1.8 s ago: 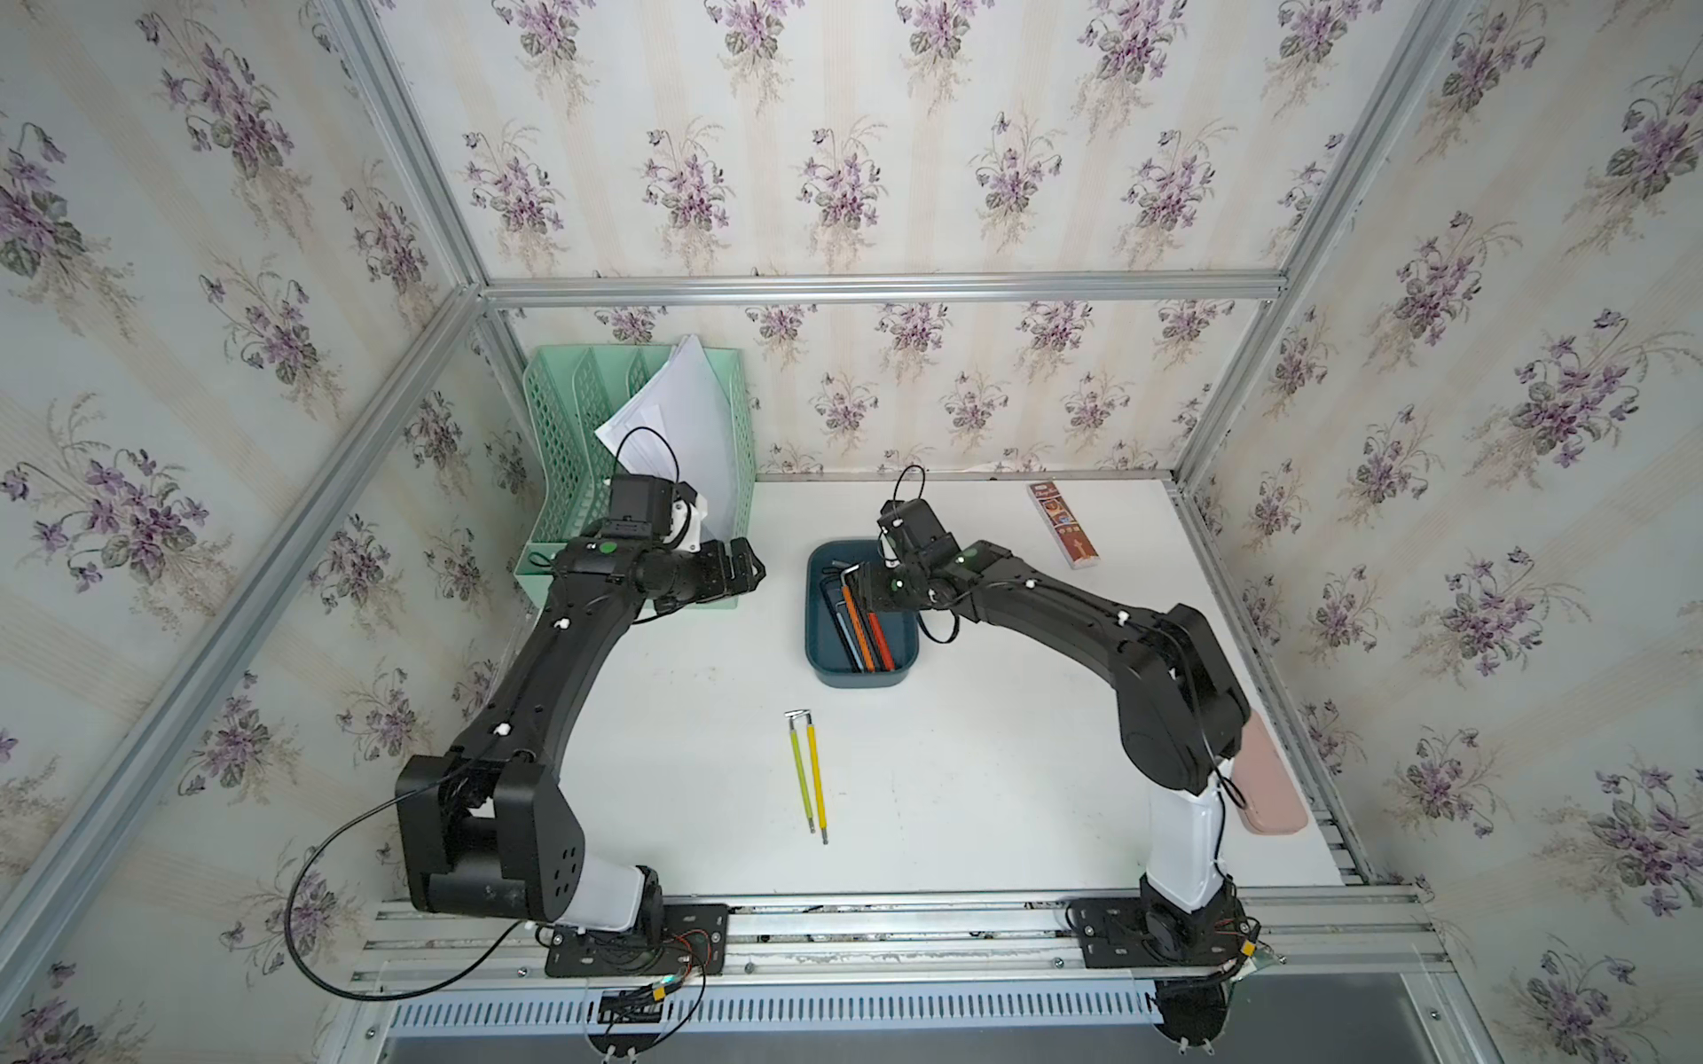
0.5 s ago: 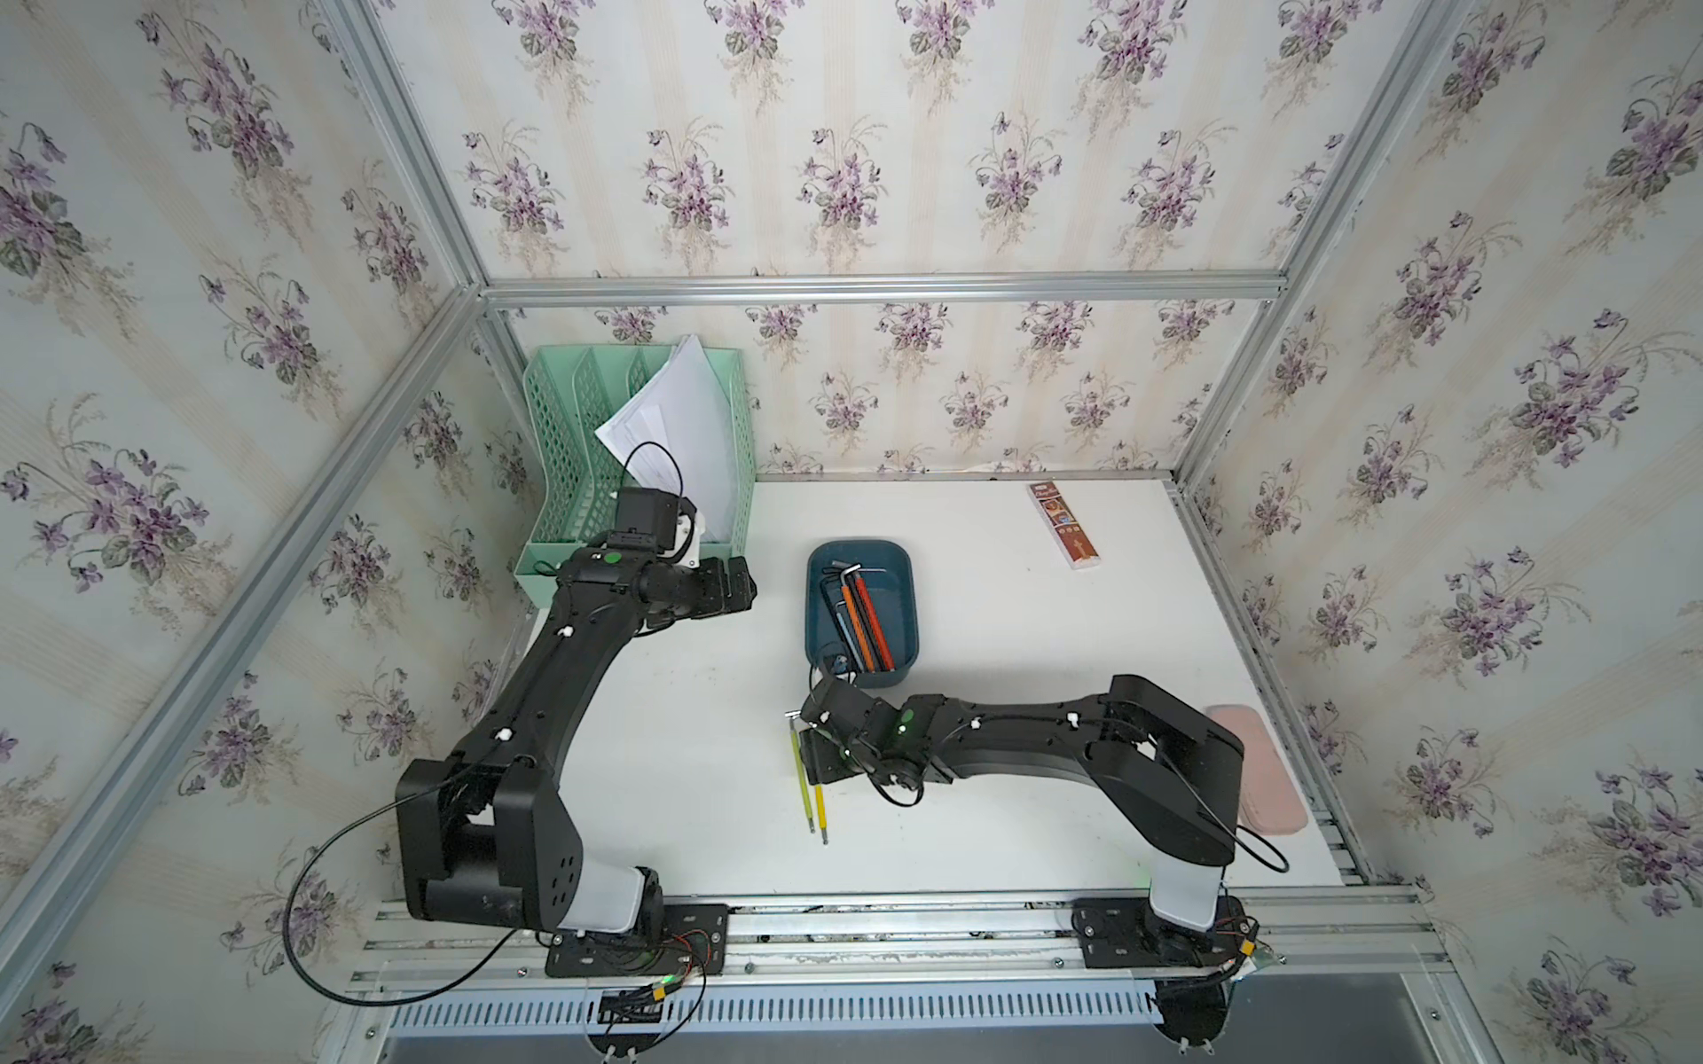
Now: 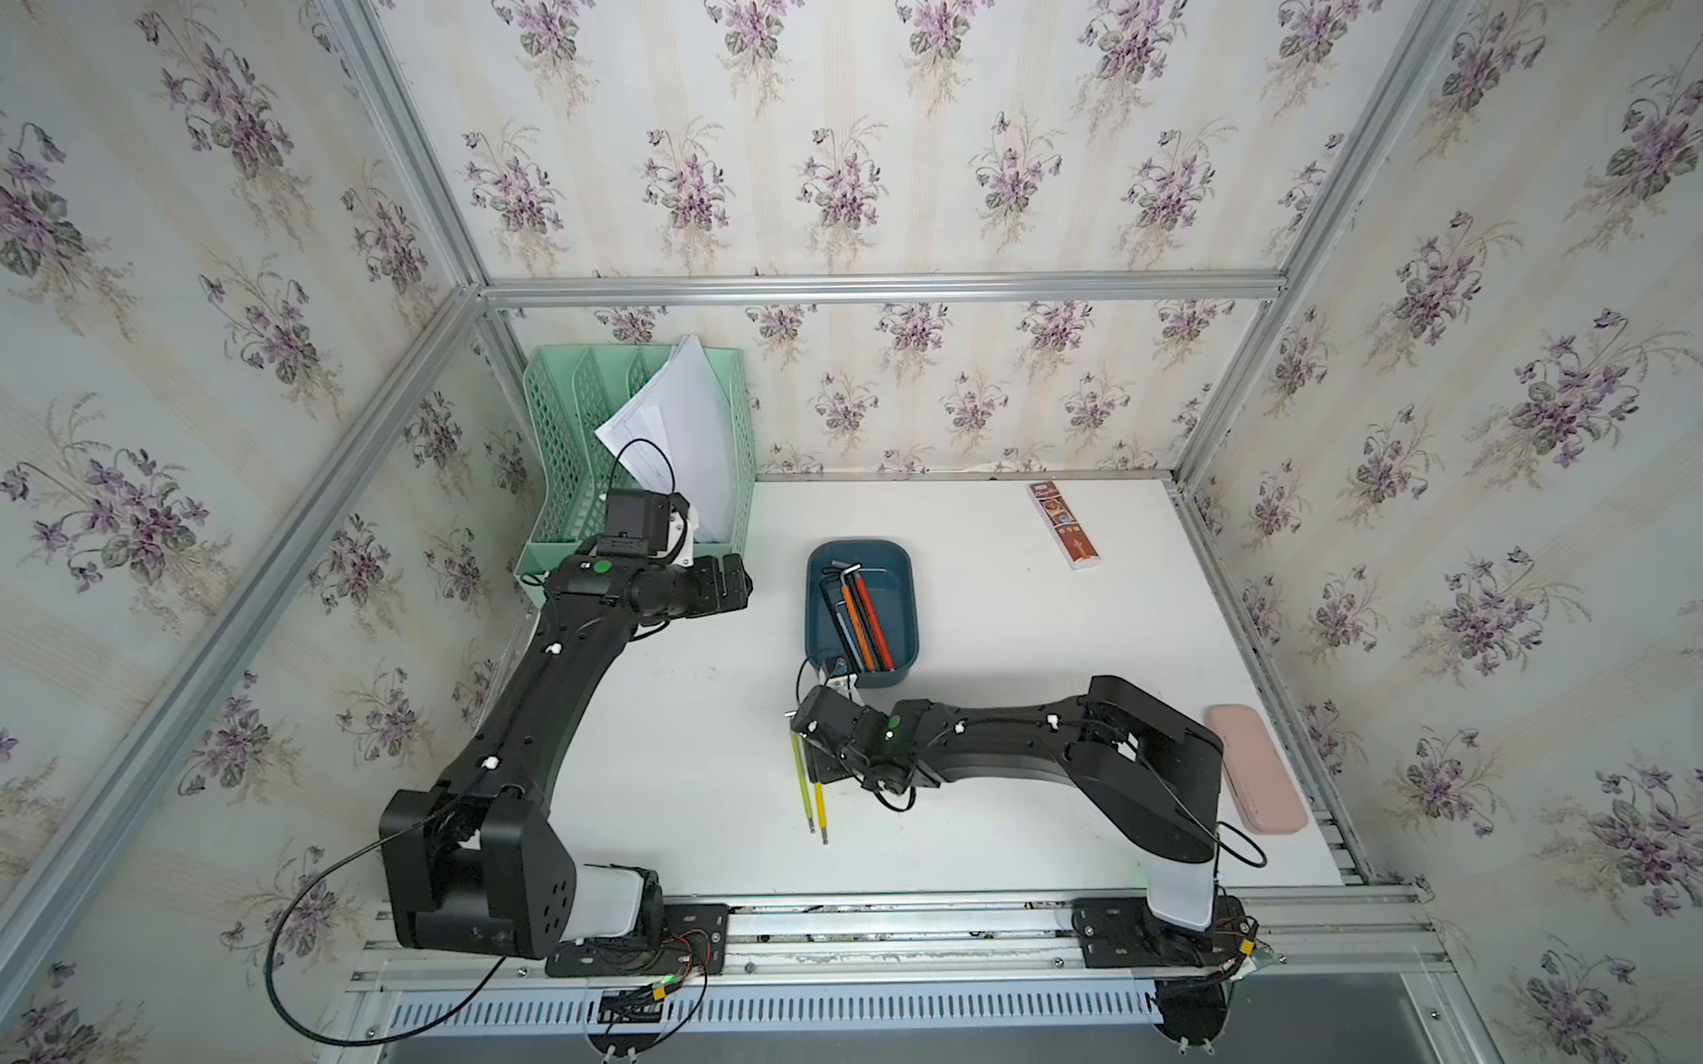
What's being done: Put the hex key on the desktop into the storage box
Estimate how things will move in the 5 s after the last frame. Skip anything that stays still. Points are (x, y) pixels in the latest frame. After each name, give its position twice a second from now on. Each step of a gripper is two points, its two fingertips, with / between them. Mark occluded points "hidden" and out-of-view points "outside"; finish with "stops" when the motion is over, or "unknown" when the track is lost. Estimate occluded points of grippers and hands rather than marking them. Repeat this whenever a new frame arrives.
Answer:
yellow hex key: (817, 774) (817, 774) (817, 774) (817, 774) (859, 763) (891, 759) (892, 760) (903, 769) (930, 767) (934, 718) (906, 653)
robot's left gripper: (686, 598)/(750, 586) (688, 598)/(751, 585) (689, 596)/(752, 583) (689, 595)/(752, 581) (689, 595)/(751, 581) (689, 595)/(751, 581) (689, 595)/(751, 581) (689, 596)/(751, 582) (688, 599)/(750, 585) (702, 562)/(761, 546) (700, 561)/(760, 549)
robot's right gripper: (811, 749)/(855, 736) (863, 764)/(907, 753) (822, 758)/(864, 744) (808, 757)/(850, 742) (846, 762)/(888, 746) (888, 769)/(930, 756) (876, 753)/(893, 747) (895, 749)/(899, 748) (911, 743)/(914, 742) (926, 692)/(929, 692) (901, 624)/(905, 623)

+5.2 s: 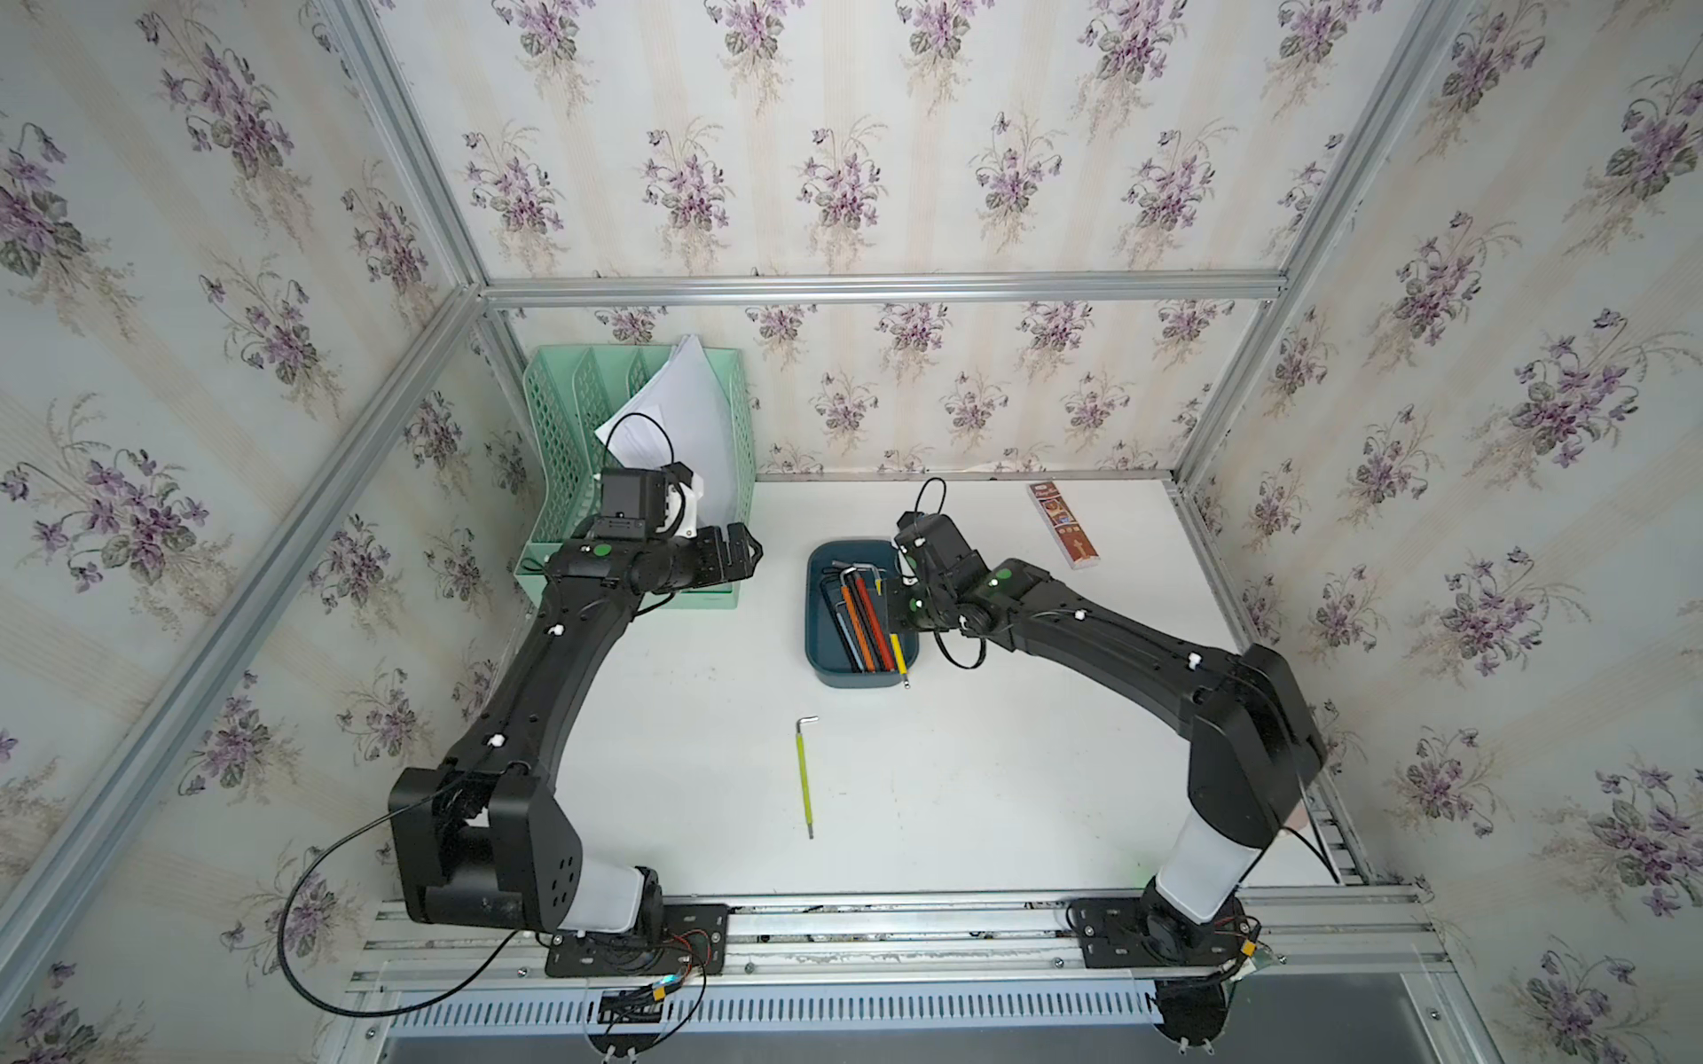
yellow hex key: (889, 622) (875, 615) (857, 621) stops
robot's right gripper: (882, 600)/(885, 600) (865, 594)/(868, 594) (848, 590)/(883, 586) (888, 626)/(923, 621) (864, 705)/(899, 697) (797, 745)/(833, 732) (807, 774)/(844, 757) (791, 760)/(828, 745) (779, 770)/(810, 758) (783, 761)/(809, 751) (797, 747)/(798, 746)

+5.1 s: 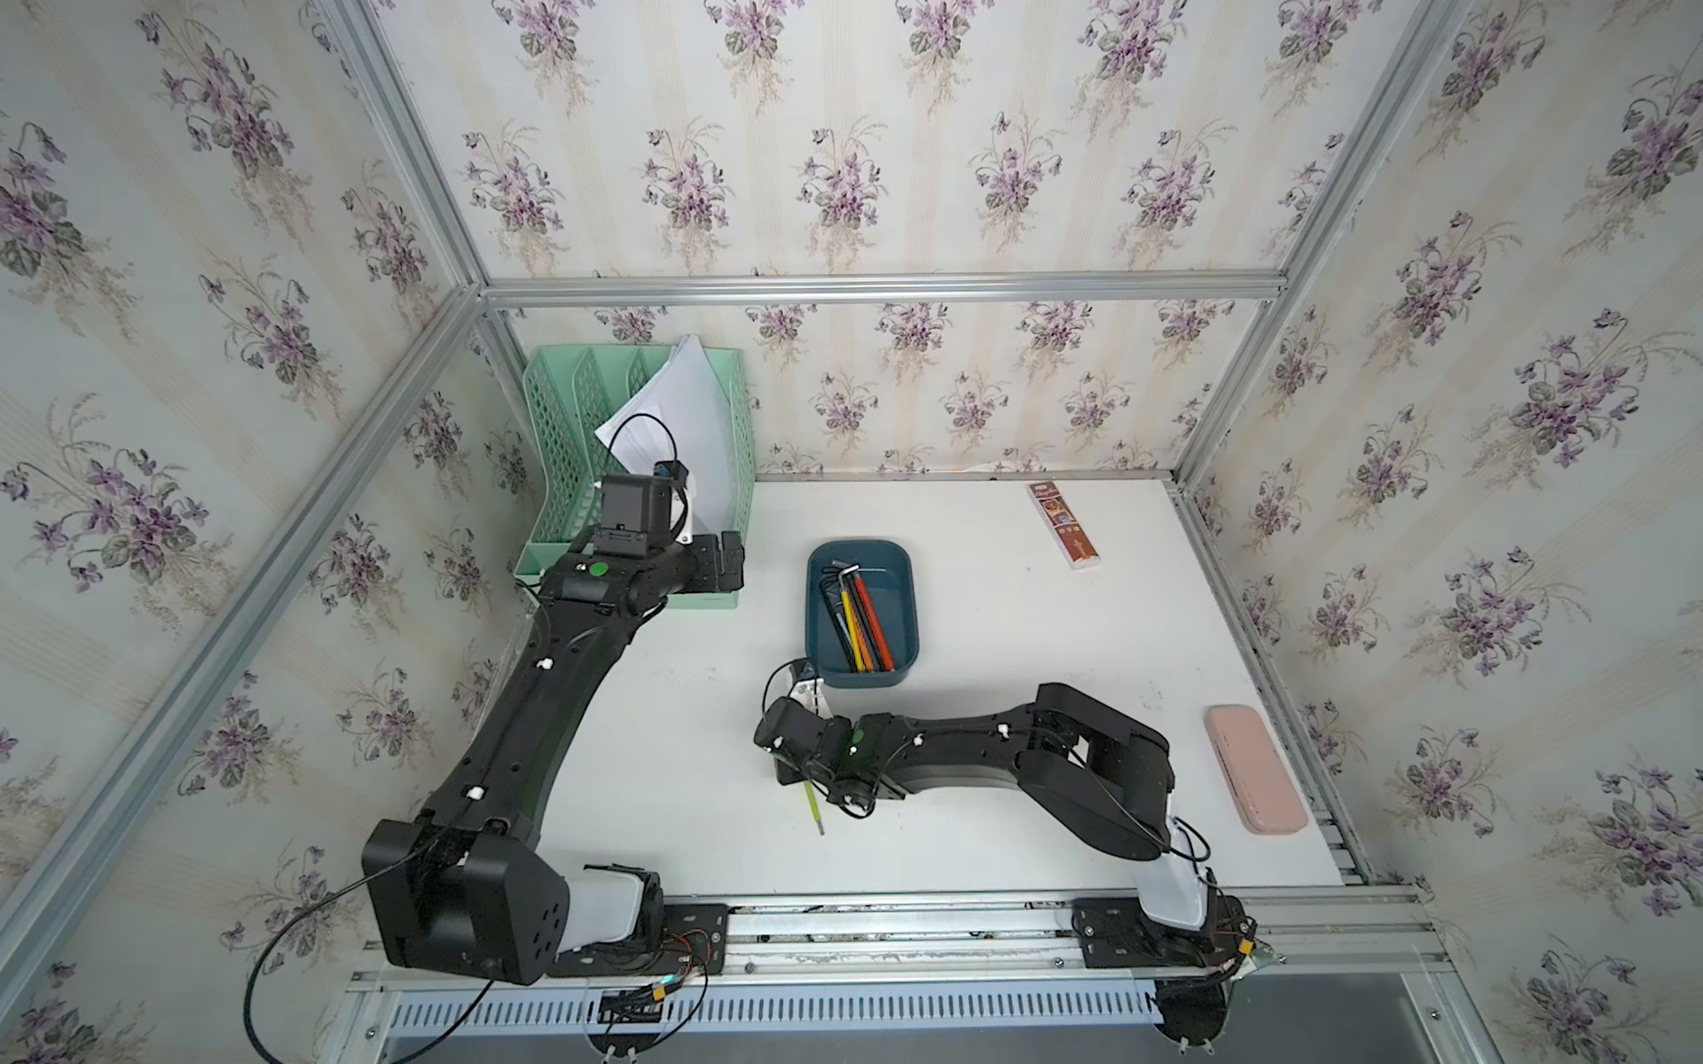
lime green hex key: (806, 774) (859, 809) (869, 786) (874, 717) (870, 624) stops
robot's left gripper: (673, 557)/(742, 554) (671, 559)/(740, 555) (672, 560)/(741, 556) (671, 559)/(740, 556) (673, 559)/(743, 556) (676, 559)/(745, 556) (666, 569)/(736, 569) (608, 604)/(681, 598) (615, 638)/(682, 629) (633, 622)/(699, 619) (633, 621)/(699, 619)
robot's right gripper: (797, 746)/(798, 746) (846, 770)/(849, 770) (847, 743)/(850, 742) (861, 662)/(864, 662) (857, 580)/(860, 580) (851, 577)/(868, 577) (883, 566)/(927, 562) (1038, 599)/(1110, 606) (1116, 627)/(1189, 645) (1110, 602)/(1179, 618) (1094, 608)/(1160, 617)

